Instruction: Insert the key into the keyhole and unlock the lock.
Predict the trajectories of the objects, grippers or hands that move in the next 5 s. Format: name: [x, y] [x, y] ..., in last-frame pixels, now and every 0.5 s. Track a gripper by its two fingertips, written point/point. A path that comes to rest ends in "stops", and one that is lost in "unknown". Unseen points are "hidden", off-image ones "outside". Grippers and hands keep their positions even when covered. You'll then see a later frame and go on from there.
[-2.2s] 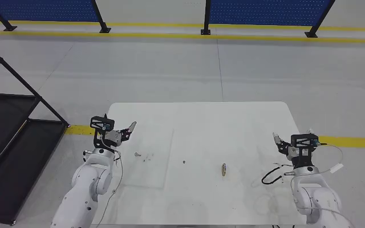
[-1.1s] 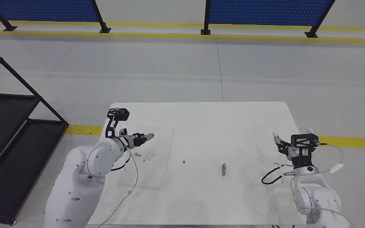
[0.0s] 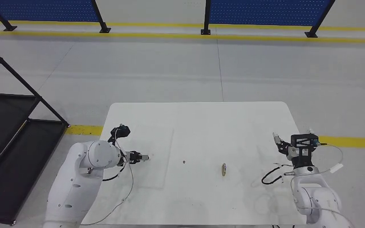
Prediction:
small silver key: hidden hidden hidden [137, 154] [138, 154] [141, 154] [146, 151] [150, 149] [154, 148] [154, 151] [152, 153]
robot's left gripper: [121, 159]/[150, 157] [126, 156]/[149, 154] [132, 156]/[142, 156] [134, 156]/[140, 156] [136, 156]/[139, 156] [137, 155]/[140, 155] [138, 154]/[138, 154] [146, 149]/[146, 149] [157, 148]/[157, 148] [151, 152]/[151, 152] [152, 154]/[152, 154]

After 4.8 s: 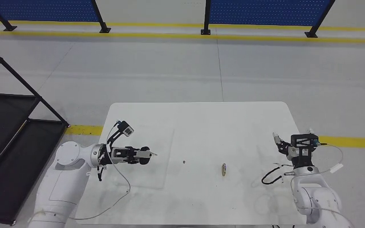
robot's right gripper: [269, 134]/[308, 131] [263, 133]/[301, 127] [237, 142]/[271, 126] [226, 159]/[258, 143] [224, 160]/[256, 145] [224, 160]/[256, 145] [224, 160]/[256, 145] [215, 163]/[246, 150] [212, 169]/[241, 154] [213, 177]/[240, 160] [214, 177]/[240, 160]

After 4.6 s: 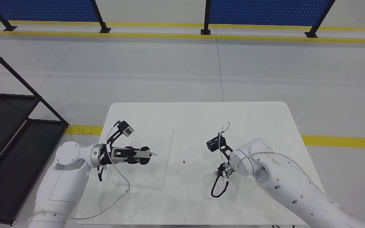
brass padlock: hidden hidden hidden hidden hidden [213, 144] [212, 145] [210, 145] [208, 143] [203, 144] [198, 145]
robot's right gripper: [213, 177]/[240, 160] [213, 177]/[239, 161] [209, 179]/[235, 164] [218, 174]/[224, 171] [213, 160]/[214, 160] [209, 145]/[209, 145] [207, 146]/[207, 146] [207, 146]/[207, 146] [205, 141]/[204, 142] [194, 145]/[194, 145] [194, 144]/[194, 144]

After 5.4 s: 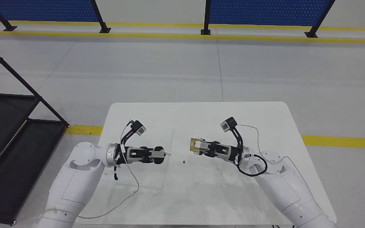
small silver key: [166, 153] [174, 146] [180, 144] [184, 144] [185, 143] [183, 143] [178, 142] [176, 142] [172, 139] [167, 137] [168, 136]
robot's left gripper: [166, 154]/[166, 154] [174, 147]/[174, 147] [182, 144]/[182, 144] [184, 145]/[184, 145] [185, 143]/[185, 143] [185, 144]/[185, 144] [181, 142]/[181, 142] [176, 144]/[176, 144] [170, 138]/[170, 139] stops

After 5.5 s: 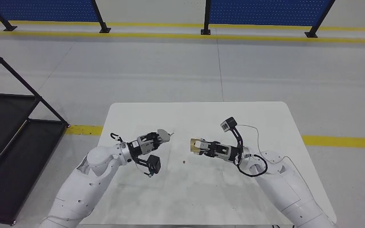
small silver key: [169, 135] [169, 133] [170, 134] [170, 145] [172, 144] [172, 144] [174, 144] [175, 146] stops
brass padlock: [198, 145] [198, 145] [198, 145] [198, 145] [198, 145] [197, 146] [195, 148] [192, 150] stops
robot's left gripper: [170, 135]/[170, 135] [169, 132]/[169, 132] [170, 132]/[170, 132] [170, 146]/[170, 146] [172, 143]/[172, 143] [172, 143]/[172, 143] [174, 144]/[174, 144] [176, 146]/[176, 146] stops
robot's right gripper: [194, 144]/[194, 144] [194, 144]/[194, 144] [194, 144]/[194, 144] [194, 144]/[194, 144] [194, 144]/[194, 144] [194, 144]/[194, 144] [192, 145]/[192, 145] [187, 150]/[187, 150] [188, 147]/[188, 147] stops

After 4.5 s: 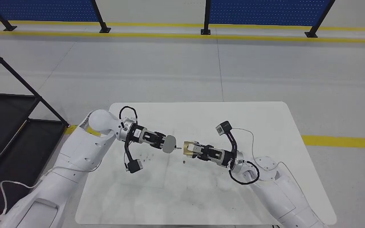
robot's left gripper: [176, 147]/[176, 147] [177, 147]/[177, 147] [177, 147]/[177, 147] [177, 147]/[177, 147] [177, 146]/[177, 146] [177, 143]/[177, 143] [177, 142]/[177, 142] [177, 142]/[177, 142] [179, 142]/[179, 142] stops

